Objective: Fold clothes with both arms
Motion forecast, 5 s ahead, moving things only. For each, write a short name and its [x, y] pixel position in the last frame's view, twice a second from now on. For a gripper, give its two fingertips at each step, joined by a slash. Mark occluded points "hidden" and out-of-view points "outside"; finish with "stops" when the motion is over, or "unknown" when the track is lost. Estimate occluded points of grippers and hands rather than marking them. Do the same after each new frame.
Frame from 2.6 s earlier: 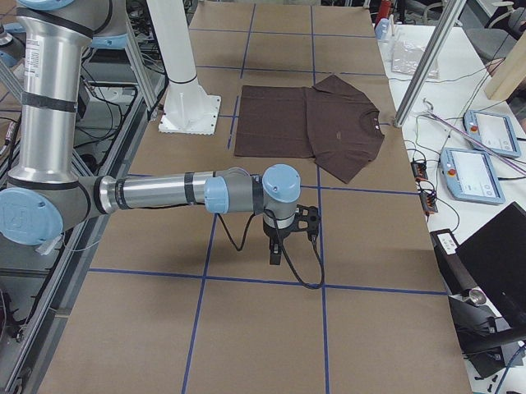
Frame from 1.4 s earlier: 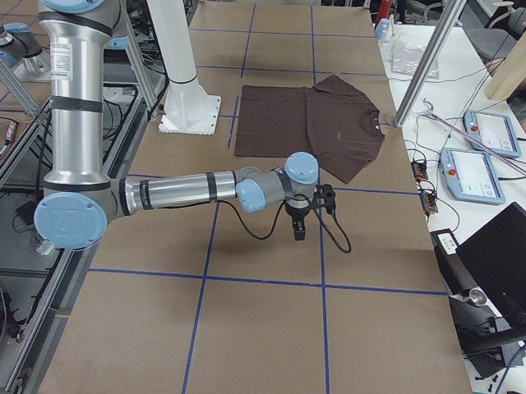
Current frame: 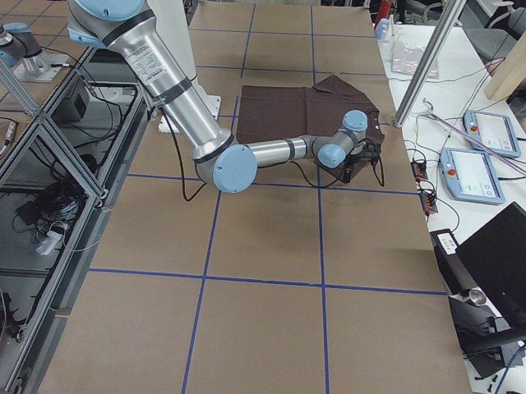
robot's right gripper: [350, 166]/[347, 182] [348, 171]/[345, 185] [347, 179]/[346, 183] [347, 180]/[347, 180] [348, 177]/[346, 184] [349, 177]/[346, 185] [347, 181]/[346, 181] [349, 164]/[349, 165] [346, 138]/[346, 139] [343, 131]/[343, 131] [341, 126]/[338, 132]

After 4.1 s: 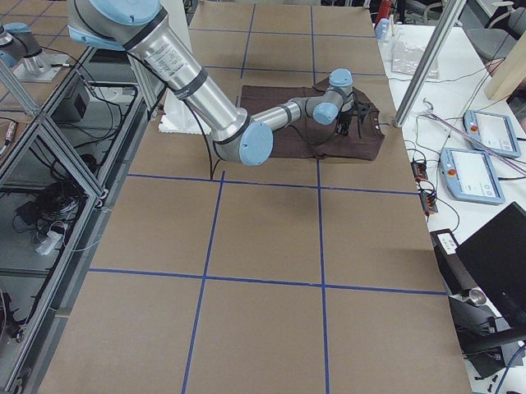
robot's left gripper: outside outside outside/[300, 2] [320, 25]/[320, 31] [329, 54]/[332, 61] [331, 69]/[335, 76] [330, 73]/[333, 78] [331, 74]/[333, 79] [331, 75]/[333, 79] [331, 75]/[333, 78] [334, 77]/[334, 77]
robot's right gripper: [345, 135]/[345, 136] [343, 131]/[342, 131] [339, 124]/[335, 133] [324, 126]/[318, 143] [316, 133]/[309, 151] [315, 136]/[308, 154] stops

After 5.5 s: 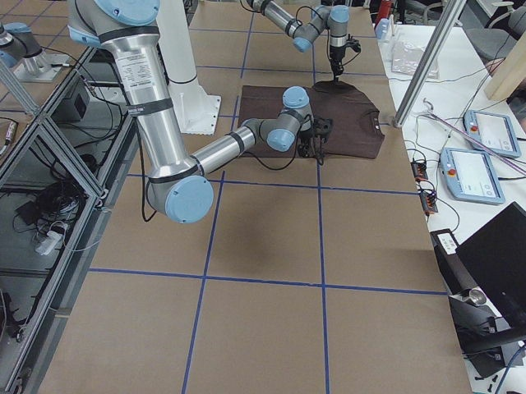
robot's left gripper: [335, 81]/[335, 82] [340, 90]/[341, 90] [337, 97]/[337, 97] [329, 94]/[333, 98] [310, 76]/[315, 79] [293, 65]/[297, 68] [290, 64]/[293, 67] [290, 65]/[293, 68] [290, 65]/[293, 68] [289, 65]/[293, 69] [280, 68]/[284, 72]
robot's right gripper: [315, 138]/[307, 156] [314, 140]/[307, 158] [314, 140]/[307, 158] [315, 139]/[307, 157] [292, 132]/[283, 149] [254, 133]/[242, 147] [241, 142]/[229, 154] [239, 148]/[228, 158] [240, 150]/[230, 159] [239, 154]/[234, 158] [237, 153]/[237, 153]

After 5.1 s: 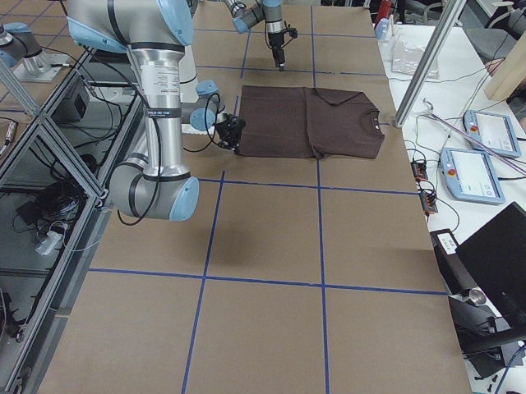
dark brown T-shirt: [308, 123] [308, 123] [308, 123] [308, 123] [308, 123] [304, 121] [298, 119] [292, 117] [304, 117] [315, 117] [321, 117]
robot's left gripper: [277, 68]/[281, 72] [250, 75]/[254, 81] [241, 82]/[245, 89] [241, 84]/[245, 90] [243, 87]/[243, 87] [241, 80]/[241, 80] [230, 74]/[230, 74] [227, 70]/[227, 70] [268, 66]/[268, 66] [303, 69]/[303, 69] [322, 66]/[322, 66]
robot's right gripper: [237, 152]/[237, 153] [238, 148]/[238, 149] [239, 148]/[239, 149] [239, 149]/[239, 149] [239, 149]/[239, 149] [240, 145]/[239, 145] [228, 140]/[228, 140] [227, 132]/[226, 132] [266, 128]/[266, 129] [308, 133]/[308, 133] [337, 134]/[337, 135]

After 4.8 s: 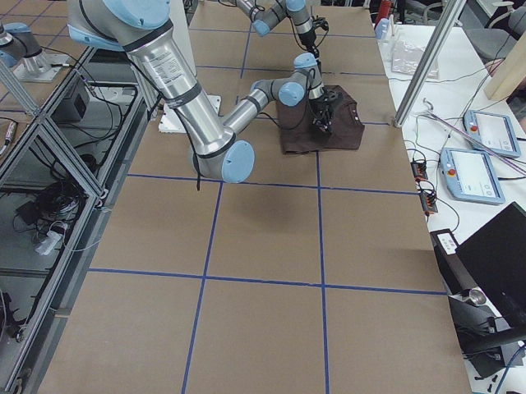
dark brown T-shirt: [321, 117] [322, 117] [322, 117] [322, 117] [322, 117] [322, 117] [321, 117] [320, 117] [302, 122] [272, 130] [246, 137]
robot's left gripper: [316, 64]/[316, 64] [328, 71]/[328, 71] [331, 75]/[331, 76] [330, 73]/[333, 76] [324, 69]/[326, 72] [322, 67]/[324, 69] [322, 65]/[324, 68] [321, 65]/[324, 67] [321, 65]/[323, 67] [319, 64]/[321, 66] [302, 68]/[306, 69]
robot's right gripper: [327, 132]/[327, 132] [343, 140]/[343, 140] [347, 142]/[347, 143] [349, 132]/[342, 139] [318, 135]/[308, 146] [301, 138]/[290, 148] [294, 145]/[284, 154] [289, 149]/[288, 150] [256, 137]/[256, 137] [197, 124]/[196, 125] [208, 125]/[200, 133]

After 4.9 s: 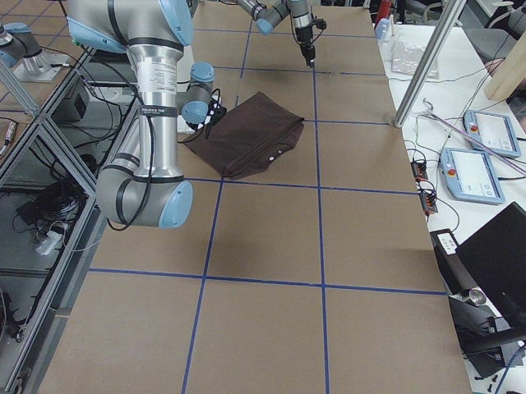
dark brown T-shirt: [246, 137] [246, 137] [246, 137] [247, 136] [252, 132] [257, 128] [264, 124] [277, 121] [289, 118] [298, 116] [298, 116]
robot's left gripper: [306, 67]/[309, 69] [273, 75]/[278, 78] [254, 86]/[260, 92] [254, 91]/[258, 97] [257, 94]/[260, 98] [269, 89]/[269, 89] [298, 74]/[298, 74] [340, 84]/[340, 84] [338, 79]/[341, 81] [326, 74]/[330, 76] [325, 74]/[329, 76]
robot's right gripper: [205, 125]/[197, 132] [232, 118]/[218, 131] [242, 123]/[229, 137] [242, 124]/[229, 138] [242, 124]/[229, 138] [243, 122]/[230, 136] [244, 111]/[232, 126] [245, 110]/[233, 126] [253, 114]/[241, 129] [260, 110]/[250, 125] [256, 114]/[251, 128]

